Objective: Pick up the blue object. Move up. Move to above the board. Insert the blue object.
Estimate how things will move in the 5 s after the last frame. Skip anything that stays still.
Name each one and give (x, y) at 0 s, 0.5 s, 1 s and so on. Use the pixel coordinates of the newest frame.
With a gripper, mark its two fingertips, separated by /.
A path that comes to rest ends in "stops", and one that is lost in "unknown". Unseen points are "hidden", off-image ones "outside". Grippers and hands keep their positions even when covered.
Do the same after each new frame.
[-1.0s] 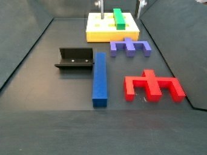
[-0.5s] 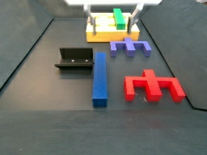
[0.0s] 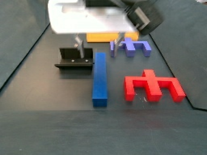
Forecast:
blue rectangular bar: (100, 79) (100, 79) (100, 79) (100, 79) (100, 79) (99, 80) (100, 80) (103, 81) (104, 76) (105, 56) (106, 17)
gripper: (83, 56)/(112, 55) (83, 67)/(110, 67) (85, 74)/(110, 74) (88, 77)/(113, 76) (87, 74)/(113, 75) (95, 75)/(107, 76) (96, 76)/(107, 76) (97, 77)/(108, 77) (97, 74)/(109, 74) (96, 49)/(111, 49) outside

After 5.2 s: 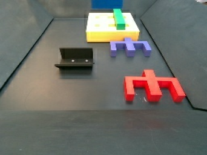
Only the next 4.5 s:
blue rectangular bar: (107, 2) hidden hidden hidden hidden (99, 3) (102, 11) (106, 17) (104, 19) (105, 19)
gripper: outside outside outside outside outside outside (96, 8)/(104, 9) (102, 16)/(109, 17) (99, 16)/(106, 17) (100, 18)/(108, 18)

